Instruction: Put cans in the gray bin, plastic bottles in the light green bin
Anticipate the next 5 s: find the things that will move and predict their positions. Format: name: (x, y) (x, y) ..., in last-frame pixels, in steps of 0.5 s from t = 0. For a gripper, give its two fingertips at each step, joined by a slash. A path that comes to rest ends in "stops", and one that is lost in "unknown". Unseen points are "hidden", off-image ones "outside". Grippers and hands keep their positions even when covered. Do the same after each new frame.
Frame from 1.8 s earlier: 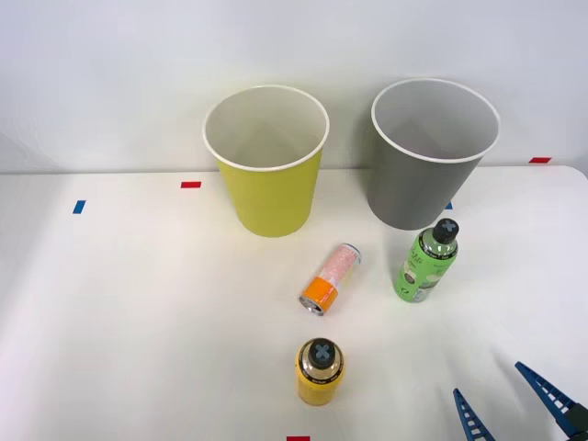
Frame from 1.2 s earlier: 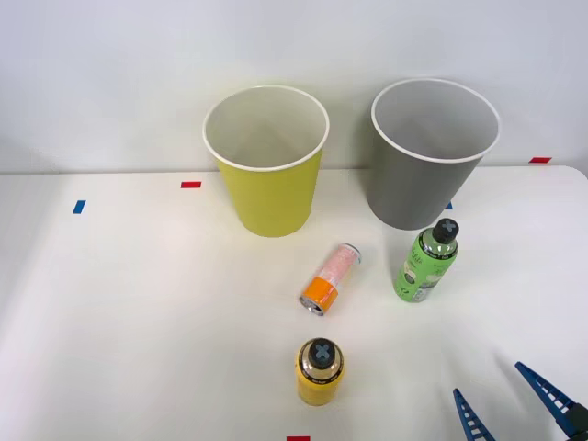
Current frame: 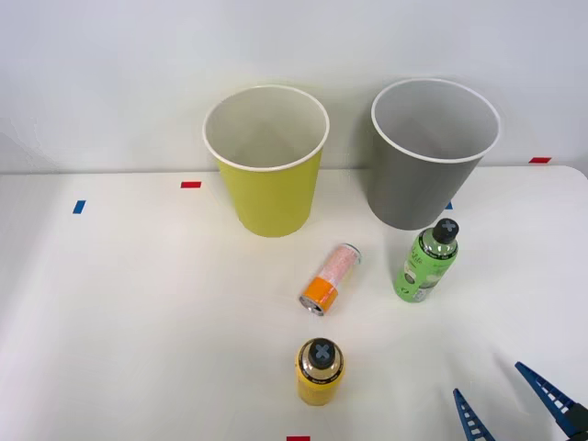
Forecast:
robot's right gripper: (460, 393)/(517, 369) (460, 393)/(517, 369) (460, 393)/(517, 369) (460, 393)/(517, 369) (458, 397)/(514, 373) (466, 378)/(534, 369) (441, 350)/(503, 336) (425, 312)/(485, 299) (410, 274)/(467, 264) (403, 253)/(458, 245) (404, 247)/(459, 239)

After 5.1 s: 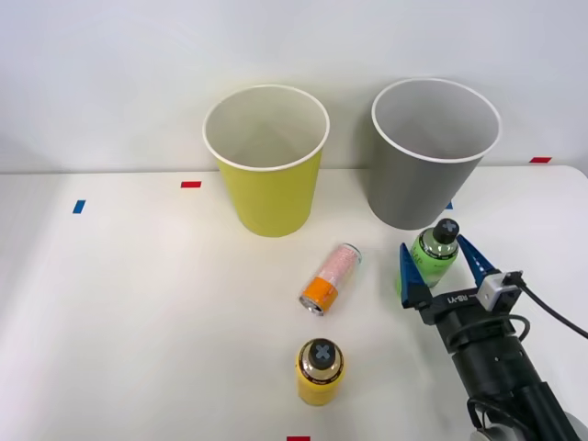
green plastic bottle with black cap: (427, 262) (435, 263) (438, 253) (434, 234) (433, 179) (389, 119) (343, 91) (298, 71) (253, 50) (258, 86) (271, 131)
robot's right gripper: (407, 247)/(456, 239) (428, 243)/(437, 242) (430, 237)/(439, 235) (423, 214)/(431, 212) (419, 155)/(427, 152) (370, 96)/(378, 93) (312, 39)/(322, 37) (256, 18)/(265, 16) (230, 27)/(239, 25) (211, 33)/(247, 25) (205, 35)/(263, 19)

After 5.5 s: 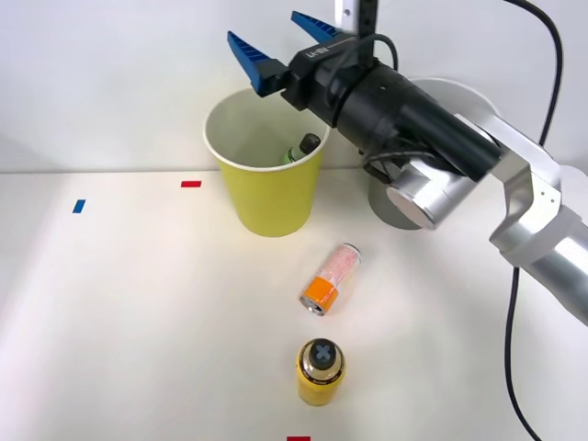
robot's right gripper: (230, 34)/(289, 16) (322, 56)/(375, 38) (439, 144)/(488, 137) (495, 202)/(540, 210) (498, 245)/(542, 262) (496, 245)/(542, 265) (493, 253)/(545, 270) (479, 263)/(532, 277) (447, 293)/(498, 295) (439, 327)/(498, 318) (459, 359)/(529, 358)

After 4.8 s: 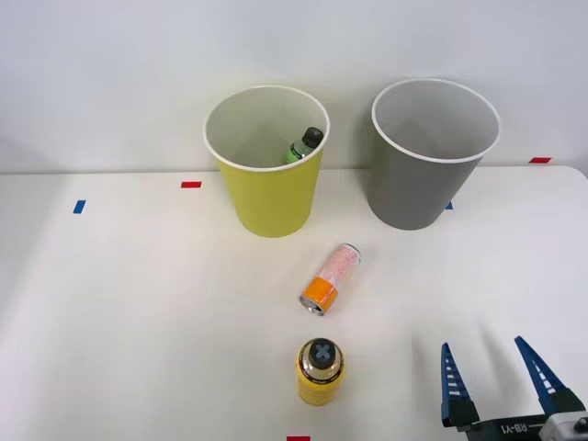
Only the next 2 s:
robot's right gripper: (448, 347)/(515, 341) (468, 369)/(539, 368) (464, 379)/(535, 377) stops

